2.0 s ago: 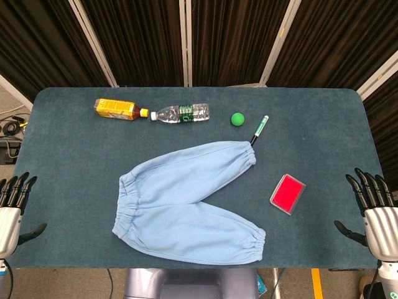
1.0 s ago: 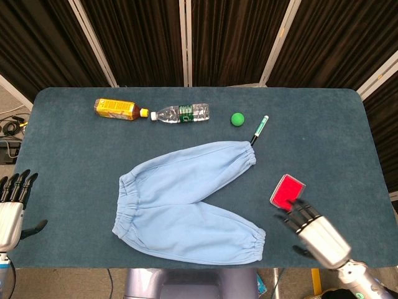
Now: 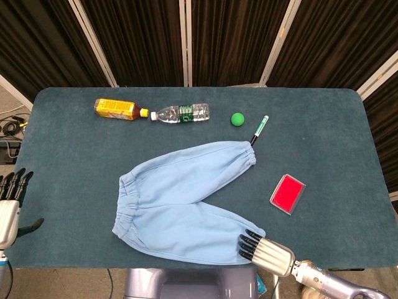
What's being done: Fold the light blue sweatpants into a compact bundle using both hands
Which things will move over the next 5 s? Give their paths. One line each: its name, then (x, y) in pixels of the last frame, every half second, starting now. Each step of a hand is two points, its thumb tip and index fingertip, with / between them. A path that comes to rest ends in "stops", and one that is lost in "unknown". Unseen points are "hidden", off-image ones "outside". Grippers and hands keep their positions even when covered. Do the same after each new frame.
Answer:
light blue sweatpants: (187, 204) (187, 204) (186, 204) (186, 203) (186, 203) (186, 202) (187, 206) (185, 221) (183, 230) (182, 230) (182, 204)
left robot hand: (44, 219)/(33, 171) (44, 219)/(34, 172) (57, 222)/(54, 180) (90, 231)/(104, 207) (117, 238)/(132, 222) (124, 237)/(135, 228) (123, 241)/(131, 235) (119, 260)/(127, 254) (115, 272)/(122, 264) (115, 269)/(122, 261) (114, 235)/(119, 224)
right robot hand: (252, 259)/(239, 252) (251, 256)/(241, 250) (248, 250)/(240, 245) (246, 246)/(238, 241) (249, 245)/(241, 240) (251, 244)/(243, 240) (253, 251)/(245, 247) (252, 271)/(244, 267) (253, 284)/(244, 279) (254, 280)/(246, 275) (241, 226)/(234, 221)

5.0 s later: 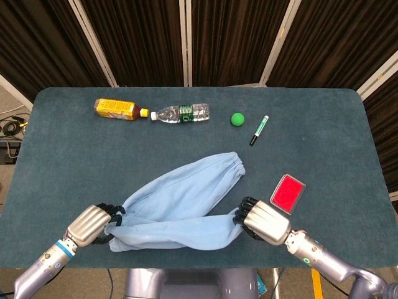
light blue sweatpants: (182, 204) (177, 201) (176, 200) stops
left robot hand: (114, 235)/(119, 224) (117, 220)/(121, 206) (113, 219)/(121, 195) (102, 217)/(114, 175) (94, 211)/(104, 168) (97, 215)/(110, 172) (116, 223)/(137, 191) (148, 224)/(172, 204) (182, 230)/(205, 212) (186, 224)/(206, 204) (173, 208)/(190, 187)
right robot hand: (241, 226)/(234, 221) (221, 199)/(213, 194) (218, 184)/(210, 178) (217, 174)/(208, 161) (216, 169)/(200, 134) (232, 166)/(221, 124) (284, 191)/(283, 145) (320, 214)/(334, 168) (322, 213)/(338, 167) stops

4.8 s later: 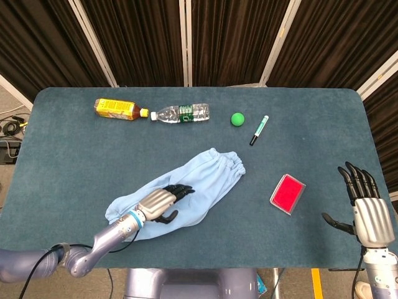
light blue sweatpants: (177, 197) (177, 197) (177, 197) (177, 197) (177, 197) (178, 197) (179, 197) (176, 197) (160, 203) (147, 210) (157, 202)
left robot hand: (177, 211)/(195, 191) (166, 204)/(184, 182) (142, 208)/(161, 185) (109, 222)/(129, 199) (102, 230)/(123, 204) (111, 234)/(134, 206) (118, 229)/(141, 204) (115, 223)/(136, 204) (97, 226)/(116, 211) (85, 229)/(106, 213) (111, 210)/(130, 191)

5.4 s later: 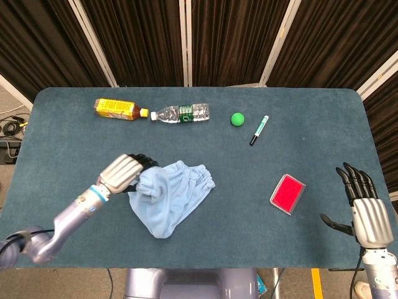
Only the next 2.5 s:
light blue sweatpants: (169, 194) (175, 194) stops
left robot hand: (142, 187)/(159, 167) (169, 186)/(183, 166) (183, 179)/(201, 147) (167, 183)/(181, 166) (168, 190)/(180, 184) (175, 193)/(187, 187)

